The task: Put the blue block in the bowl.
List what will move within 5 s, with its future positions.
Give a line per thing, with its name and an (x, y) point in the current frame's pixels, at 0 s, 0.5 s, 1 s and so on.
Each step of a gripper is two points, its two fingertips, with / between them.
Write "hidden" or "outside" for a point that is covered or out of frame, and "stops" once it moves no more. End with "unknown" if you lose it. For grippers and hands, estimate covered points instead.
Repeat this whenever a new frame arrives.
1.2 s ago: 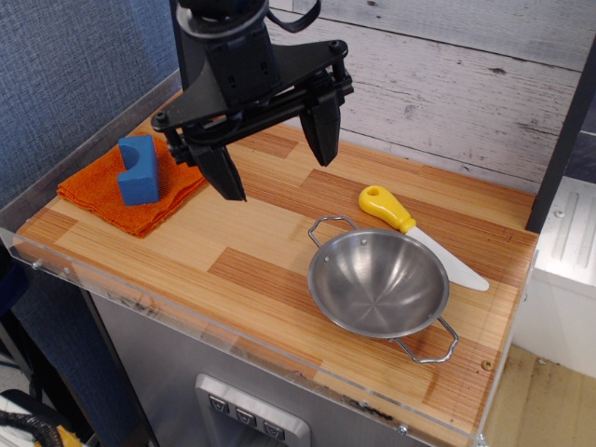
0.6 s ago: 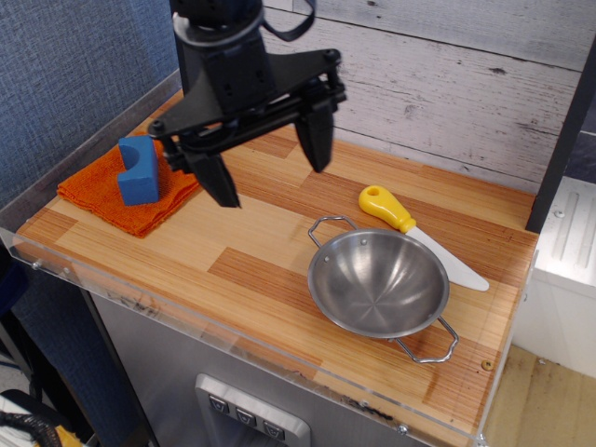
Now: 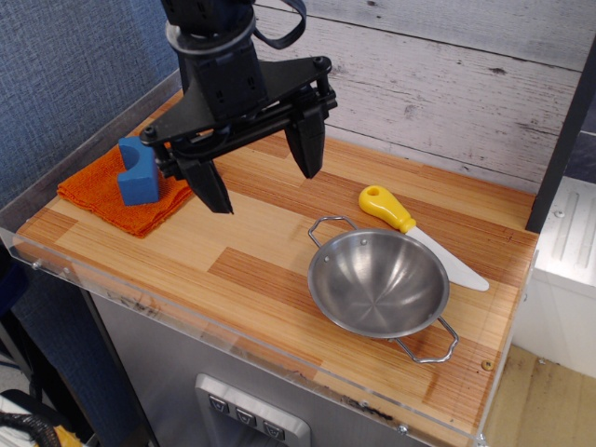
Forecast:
blue arch block: (140, 170) (140, 170) (140, 170) (140, 170) (140, 170) (140, 170) (140, 170) (142, 174) (160, 167) (196, 136) (273, 171)
black robot gripper: (223, 211)/(311, 176) (175, 192)/(256, 152) (139, 180)/(207, 141) (117, 168)/(182, 136) (106, 157)/(172, 135) (111, 160)/(176, 145) (112, 175)/(177, 165) (131, 180)/(169, 183) (148, 171)/(184, 175) (184, 140)/(221, 144) (261, 176)/(300, 180)

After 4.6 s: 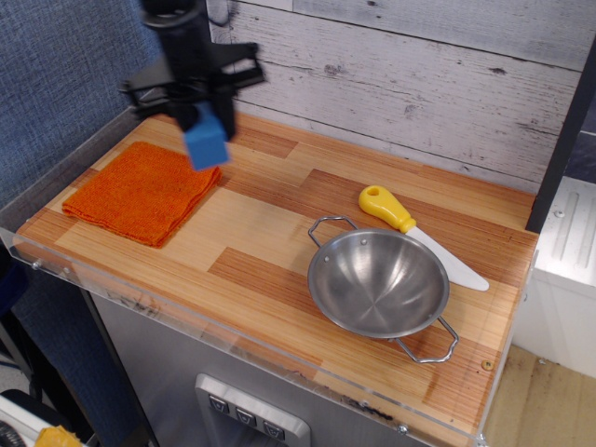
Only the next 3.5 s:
blue arch block: (203, 130) (290, 182) (355, 241) (362, 276) (359, 283) stops
steel bowl with handles: (378, 284) (378, 284) (378, 284) (377, 285) (370, 284) (356, 278) stops
black robot gripper: (191, 134)/(228, 138) (278, 186)/(318, 190) (342, 248)/(385, 252) (347, 283)/(391, 289) (345, 290)/(388, 297) (337, 292)/(388, 296) (320, 299)/(395, 296) (316, 285)/(401, 277)

